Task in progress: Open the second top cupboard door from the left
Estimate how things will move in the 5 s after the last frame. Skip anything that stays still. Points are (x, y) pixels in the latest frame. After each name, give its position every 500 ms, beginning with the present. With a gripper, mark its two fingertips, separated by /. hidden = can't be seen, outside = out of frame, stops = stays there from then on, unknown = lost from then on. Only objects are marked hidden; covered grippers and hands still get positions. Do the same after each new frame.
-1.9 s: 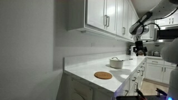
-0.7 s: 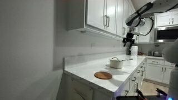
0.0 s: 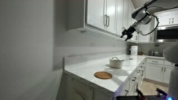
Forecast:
gripper: (125, 40)/(121, 37) (121, 35)/(119, 33) (119, 31)/(116, 29) (118, 28)/(115, 26) (115, 27)/(112, 26) (112, 26)/(109, 26) (111, 24)/(108, 24) (110, 24)/(107, 23) stops

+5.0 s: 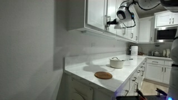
white cupboard door with metal handle: (112, 16) (112, 16) (112, 15) (113, 15) (113, 15) (114, 15) (115, 15) (117, 15) (120, 15) (124, 15) (125, 15)
gripper: (109, 24)/(109, 24) (110, 24)/(109, 24) (110, 24)/(110, 24) (111, 24)/(111, 24) (112, 24)/(112, 24) (114, 24)/(114, 24) (116, 24)/(116, 24) (118, 23)/(118, 23) (123, 23)/(123, 23) (128, 23)/(128, 23) (132, 24)/(131, 24)

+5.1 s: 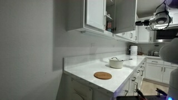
gripper: (134, 25)/(133, 24) (140, 26)/(136, 25) (140, 26)/(136, 25) (141, 26)/(136, 25) (141, 26)/(136, 25) (141, 26)/(137, 25) stops

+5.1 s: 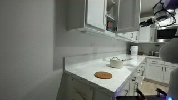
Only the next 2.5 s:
gripper: (142, 26)/(138, 26) (142, 26)/(138, 26) (150, 25)/(145, 24) stops

